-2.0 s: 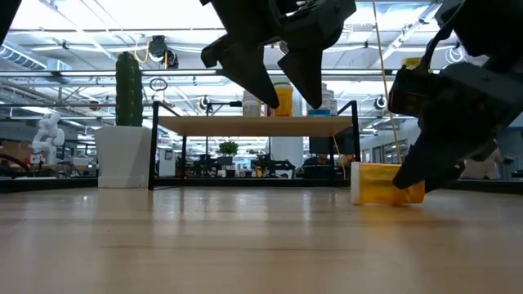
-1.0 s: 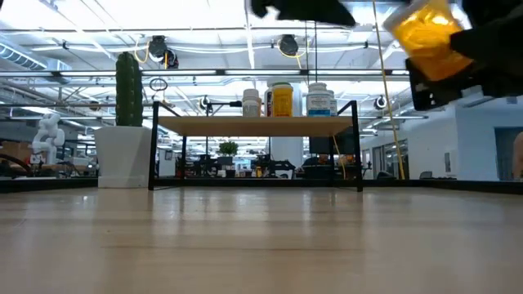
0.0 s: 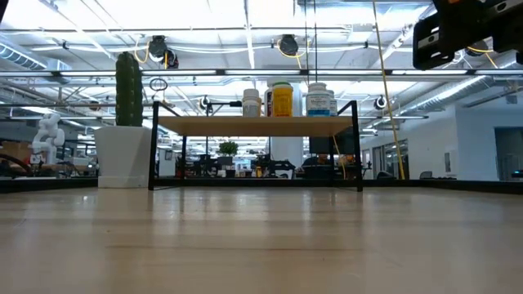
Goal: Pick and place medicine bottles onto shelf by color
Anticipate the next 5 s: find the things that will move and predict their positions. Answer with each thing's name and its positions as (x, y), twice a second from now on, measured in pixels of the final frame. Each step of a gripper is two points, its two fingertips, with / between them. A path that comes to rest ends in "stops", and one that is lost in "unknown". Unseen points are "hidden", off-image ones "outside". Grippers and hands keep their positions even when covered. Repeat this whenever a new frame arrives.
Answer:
orange pill bottle with white cap: (450, 0) (446, 0) (371, 13) (296, 27) (240, 54) (226, 94) (230, 112) stops
robot's left gripper: outside outside outside (286, 28)/(305, 15) (234, 45)/(248, 42) (225, 90)/(237, 89) (229, 111)/(241, 110) (223, 116)/(239, 115) (209, 78)/(230, 77) (178, 63)/(185, 56) (154, 73)/(154, 72)
robot's right gripper: outside outside (420, 32)/(383, 63) (406, 110)/(386, 125) (428, 150)/(407, 164) (418, 166)/(407, 174) (422, 177)/(414, 187) (427, 177)/(417, 187) (403, 105)/(387, 125) (392, 53)/(387, 61) (405, 37)/(405, 37)

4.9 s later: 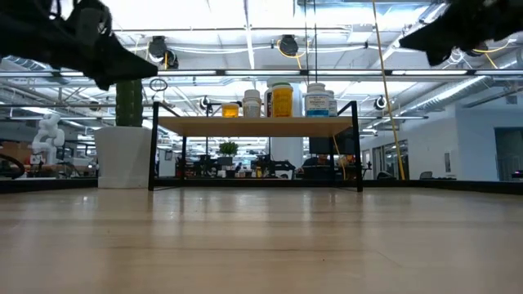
robot's left gripper: (159, 71)/(160, 69) (142, 84)/(142, 84) (133, 86)/(132, 86) (132, 88)/(132, 87) (128, 90)/(127, 89) (131, 87)/(130, 87) stops
robot's right gripper: (400, 45)/(399, 45) (417, 39)/(417, 39) (422, 64)/(422, 64) (403, 78)/(403, 78) (398, 101)/(398, 101) (397, 97)/(397, 97) stops

